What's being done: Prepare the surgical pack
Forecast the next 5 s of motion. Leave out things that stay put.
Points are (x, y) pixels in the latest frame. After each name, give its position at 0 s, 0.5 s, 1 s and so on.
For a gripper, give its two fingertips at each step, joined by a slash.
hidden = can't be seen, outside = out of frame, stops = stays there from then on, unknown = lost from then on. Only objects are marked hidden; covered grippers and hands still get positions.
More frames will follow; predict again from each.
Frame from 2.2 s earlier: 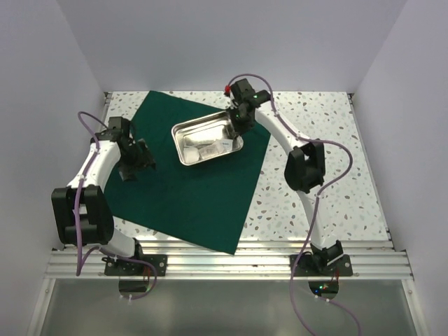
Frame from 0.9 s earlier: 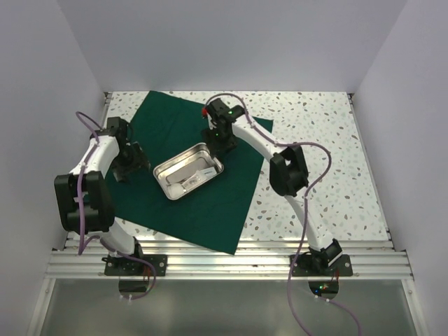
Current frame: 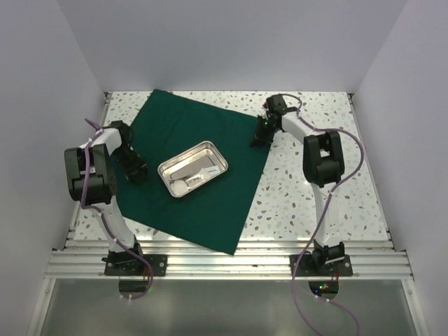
green surgical drape: (188, 170) (206, 170) (210, 172) stops
steel tray: (193, 169) (207, 167) (211, 169) (213, 170) (216, 170) (214, 169) (209, 169) (205, 170) (200, 172) stops
robot's left gripper: (141, 184)/(148, 179) (157, 172)/(164, 168) (158, 171)/(166, 168) (169, 171)/(175, 169) (180, 177)/(184, 176) (176, 171)/(181, 169) (173, 167)/(178, 165) (173, 160)/(178, 158) (168, 160)/(177, 156) (147, 167)/(159, 161) (149, 173)/(160, 168)
robot's right gripper: (253, 146)/(253, 146) (279, 158)/(279, 158) (287, 169)/(289, 170) (260, 160)/(261, 160) (247, 166)/(249, 166) (243, 161)/(245, 161) (238, 156)/(240, 156) (235, 152)/(236, 152) (226, 151)/(238, 151) (224, 150)/(238, 148) (222, 163)/(229, 162)

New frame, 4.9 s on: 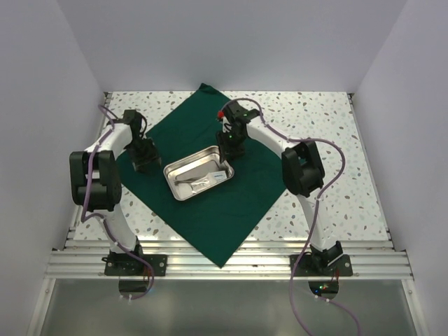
steel tray: (199, 173) (199, 167) (206, 160) (209, 159) stops
robot's left gripper: (149, 173)/(160, 168) (149, 173)/(160, 167) (148, 173)/(159, 167) (148, 175)/(159, 170) (148, 176)/(159, 170) (159, 176)/(168, 171) (172, 179)/(181, 174) (163, 179)/(173, 173) (158, 177)/(169, 172) (150, 176)/(162, 170) (150, 185)/(162, 180)
robot's right gripper: (222, 162)/(230, 161) (227, 162)/(228, 162) (234, 156)/(235, 156) (237, 155)/(237, 155) (233, 156)/(246, 154) (233, 159)/(246, 157) (234, 159)/(242, 158) (234, 165)/(244, 164) (233, 166)/(243, 165) (251, 173)/(268, 168) (222, 255)/(230, 244)

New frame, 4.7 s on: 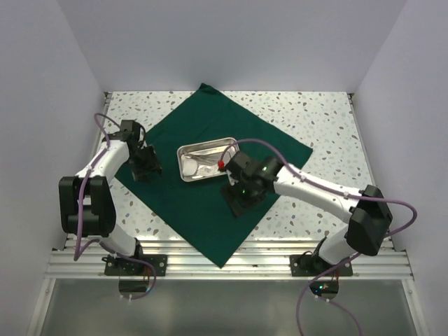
green surgical drape: (212, 172) (212, 172) (212, 172) (212, 168) (212, 164) (211, 154) (209, 148) stops
robot's left gripper: (150, 181)/(162, 175) (149, 189)/(162, 184) (149, 192)/(161, 187) (149, 192)/(161, 187) (148, 183)/(160, 178) (148, 173)/(160, 167) (142, 166)/(154, 159) (137, 165)/(149, 157) (122, 162)/(135, 152) (104, 173)/(118, 160) (110, 176)/(121, 164)
robot's right gripper: (235, 215)/(249, 206) (215, 271)/(222, 259) (216, 268)/(221, 259) (221, 260)/(221, 259) (216, 219)/(216, 219) (206, 144)/(206, 144) (208, 122)/(208, 122) (201, 119)/(201, 119) (205, 123)/(205, 123) (204, 133)/(204, 133) (200, 134)/(202, 133)

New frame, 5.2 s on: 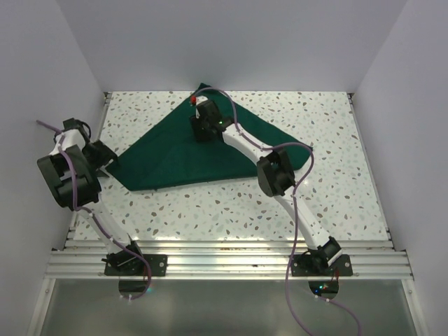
green surgical drape: (209, 146) (209, 146) (209, 146) (209, 146) (209, 145) (213, 144) (221, 142) (226, 141) stops
robot's left gripper: (108, 175)/(118, 165) (101, 173)/(109, 164) (105, 170)/(110, 164) (108, 167)/(108, 167) (107, 149)/(107, 149) (129, 136)/(129, 136) (172, 107)/(172, 107) (213, 114)/(213, 114) (227, 121)/(227, 121) (229, 126)/(229, 126) (229, 133)/(229, 133)
robot's right gripper: (195, 136)/(204, 133) (188, 132)/(204, 128) (189, 121)/(206, 117) (190, 125)/(207, 122) (204, 125)/(217, 127) (203, 127)/(215, 130) (203, 134)/(210, 136) (202, 133)/(209, 136) (203, 133)/(209, 136) (204, 132)/(210, 136) (206, 130)/(212, 135)

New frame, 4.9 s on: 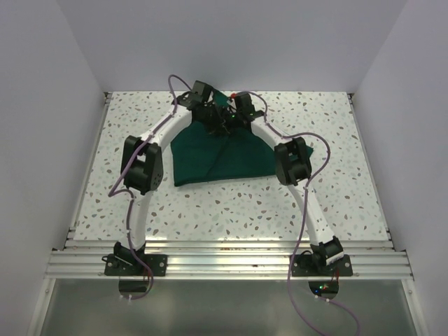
robot's left gripper: (229, 133)/(229, 133) (231, 138)/(231, 138) (226, 136)/(236, 130) (196, 138)/(198, 137) (199, 166)/(199, 166) (195, 167)/(196, 167) (194, 161)/(197, 161) (194, 162)/(197, 162) (194, 160)/(197, 159) (193, 159)/(196, 159) (181, 158)/(184, 158)
robot's right gripper: (205, 131)/(211, 135) (219, 123)/(225, 129) (238, 119)/(244, 125) (229, 116)/(235, 120) (226, 140)/(227, 141) (239, 140)/(240, 141) (301, 138)/(318, 147) (308, 144)/(322, 152) (307, 145)/(317, 150) (309, 149)/(312, 150) (288, 136)/(288, 136)

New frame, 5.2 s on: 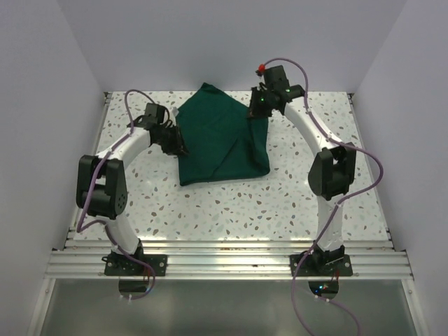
green surgical drape: (219, 139) (213, 138) (211, 138) (210, 138) stops
robot's left gripper: (186, 154)/(189, 153) (203, 153)/(205, 152) (172, 150)/(175, 149) (170, 164)/(172, 163) (178, 165)/(180, 164) (178, 165)/(180, 164) (175, 166)/(180, 164) (173, 147)/(174, 146) (185, 148)/(185, 148) (184, 156)/(184, 156) (183, 157)/(183, 156)
robot's right gripper: (248, 117)/(249, 117) (226, 111)/(227, 111) (209, 119)/(209, 119) (192, 134)/(192, 134) (184, 144)/(184, 144) (183, 147)/(183, 147) (179, 151)/(185, 151) (204, 128)/(210, 129) (202, 162)/(202, 162) (209, 177)/(209, 177) (229, 165)/(229, 165)

